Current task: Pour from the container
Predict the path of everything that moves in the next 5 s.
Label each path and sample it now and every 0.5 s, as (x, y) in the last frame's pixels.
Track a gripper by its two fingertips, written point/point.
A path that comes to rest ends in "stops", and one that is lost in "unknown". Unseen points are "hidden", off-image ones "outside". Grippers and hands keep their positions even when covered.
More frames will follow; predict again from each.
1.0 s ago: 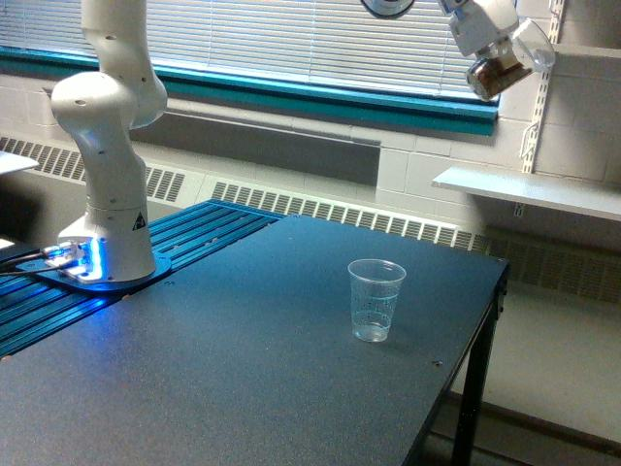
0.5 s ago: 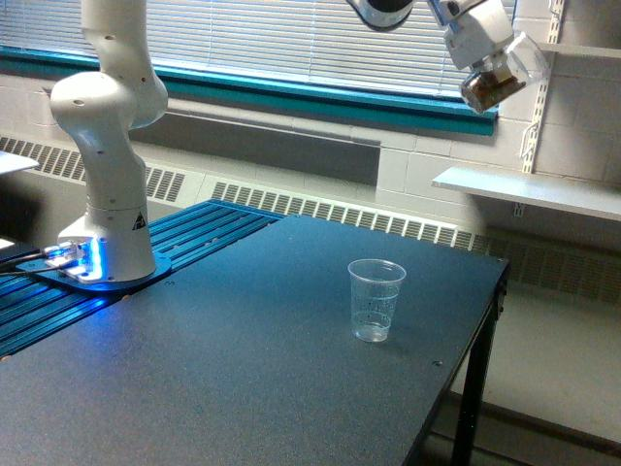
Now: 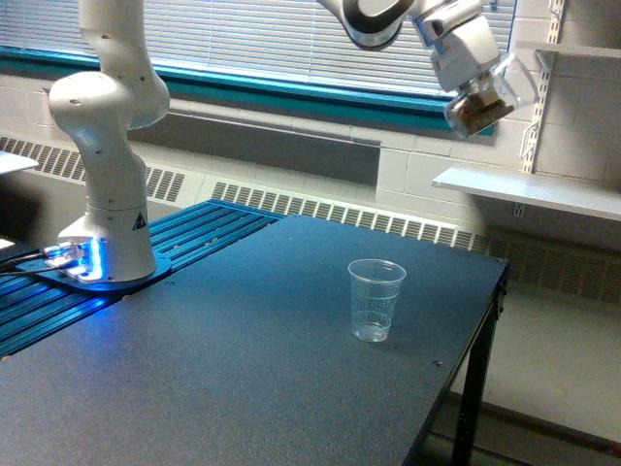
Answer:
clear pouring cup: (492, 95) (456, 114) (406, 136) (369, 159) (340, 183) (321, 199) (315, 208) (322, 213) (325, 214) (329, 213) (336, 209)
brown almonds: (479, 115) (444, 132) (394, 154) (356, 177) (327, 199) (308, 215) (303, 223) (314, 227) (322, 229) (335, 242) (362, 295)
gripper: (487, 100)/(485, 101) (450, 120)/(449, 122) (403, 137)/(402, 138) (360, 172)/(358, 173) (335, 192)/(334, 192) (317, 206)/(316, 206) (310, 213)/(309, 214) (318, 217)/(316, 217) (321, 217)/(320, 218) (323, 214)/(322, 215) (333, 211)/(330, 212)

